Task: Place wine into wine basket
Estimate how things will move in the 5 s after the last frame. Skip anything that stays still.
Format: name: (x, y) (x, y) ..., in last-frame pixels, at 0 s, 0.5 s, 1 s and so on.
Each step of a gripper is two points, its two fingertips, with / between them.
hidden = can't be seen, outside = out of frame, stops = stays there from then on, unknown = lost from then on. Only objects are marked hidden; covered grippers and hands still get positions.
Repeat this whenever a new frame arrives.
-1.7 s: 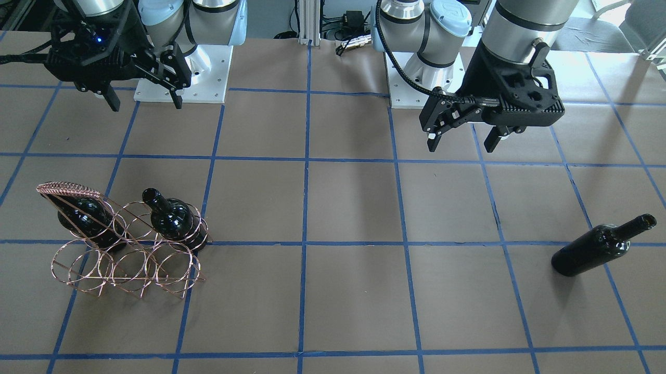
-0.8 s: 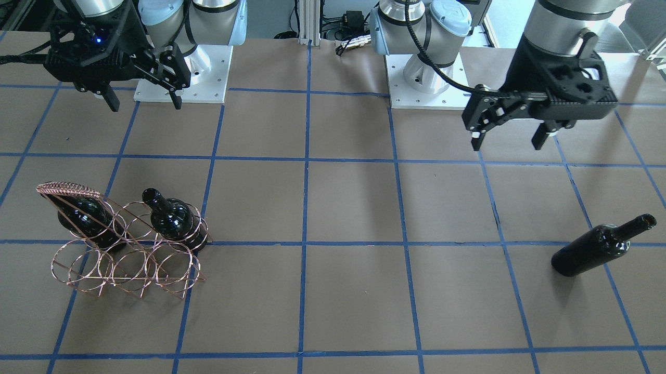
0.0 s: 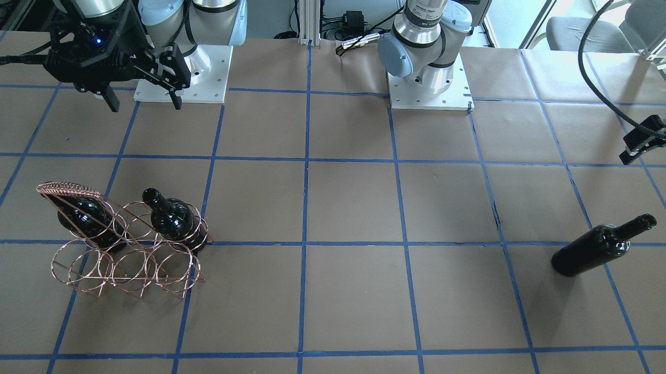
dark wine bottle: (597, 247) (597, 247) (597, 247) (597, 246) (582, 230) (524, 197) (461, 170) (423, 157) (385, 144) (363, 137) (361, 141)
robot's left gripper: outside/(625, 162) outside/(626, 217) (651, 236)/(610, 233) (635, 235)/(616, 234) (625, 228)/(609, 227) (559, 183)/(545, 183) (449, 143)/(435, 145) (386, 120)/(372, 121) (379, 119)/(365, 120) (379, 121)/(365, 122) (388, 119)/(360, 121)

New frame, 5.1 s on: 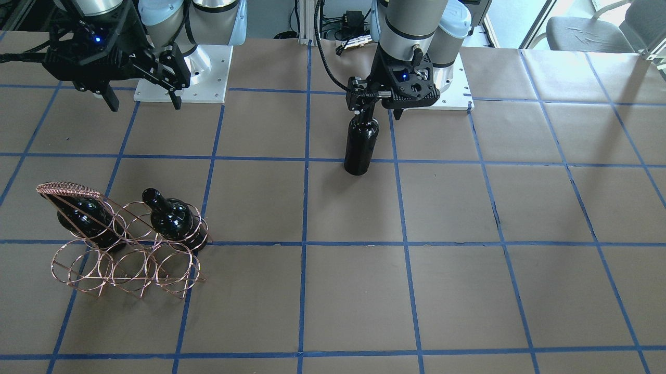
dark wine bottle: (361, 141) (361, 141) (361, 141) (361, 141) (361, 141) (361, 141) (361, 141) (361, 141) (361, 141) (338, 137) (281, 126)
robot's left gripper: (394, 117)/(362, 120) (452, 96)/(407, 100) (475, 94)/(432, 100) (529, 91)/(486, 98) (556, 89)/(513, 96) (555, 86)/(512, 93) (554, 85)/(511, 92) (553, 84)/(510, 91) (552, 84)/(509, 91) (551, 84)/(509, 91) (542, 87)/(499, 93)
robot's right gripper: (176, 106)/(118, 107) (199, 91)/(142, 90) (298, 94)/(246, 91) (365, 106)/(320, 101) (386, 107)/(343, 102) (383, 114)/(342, 109) (383, 120)/(344, 115) (385, 119)/(347, 115) (380, 119)/(352, 116) (373, 119)/(359, 119) (352, 107)/(338, 106)

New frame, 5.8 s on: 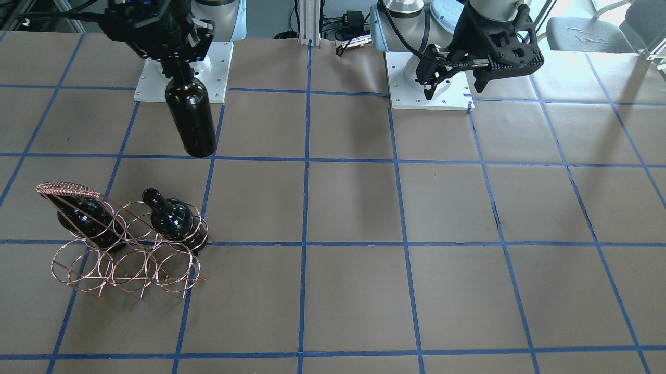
dark wine bottle: (189, 109) (130, 133) (93, 156) (100, 180) (106, 192) (112, 199) (118, 206) (124, 212) (128, 216) stops
robot's left gripper: (476, 90)/(430, 97) (484, 106)/(435, 110) (486, 121)/(434, 124) (478, 127)/(426, 126) stops
robot's right gripper: (194, 76)/(175, 75) (99, 87)/(78, 86) (70, 127)/(49, 126) (77, 155)/(58, 155) (84, 162)/(65, 161) (88, 170)/(69, 169) (101, 187)/(83, 186) (108, 199)/(91, 198) (113, 200)/(95, 198) (124, 180)/(74, 172) (183, 130)/(128, 126)

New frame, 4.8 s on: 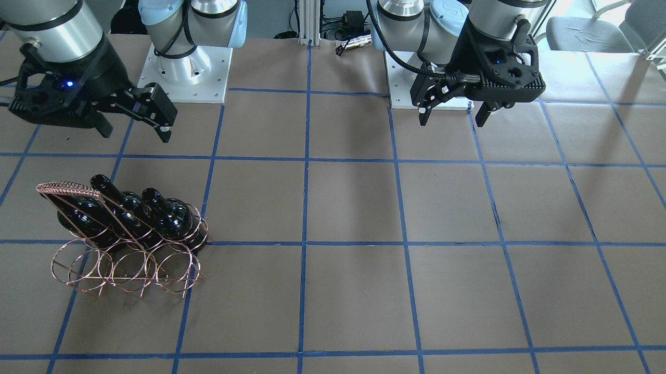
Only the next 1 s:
robot's right gripper: (165, 139)/(111, 134) (193, 124)/(136, 122) (191, 120)/(133, 120)

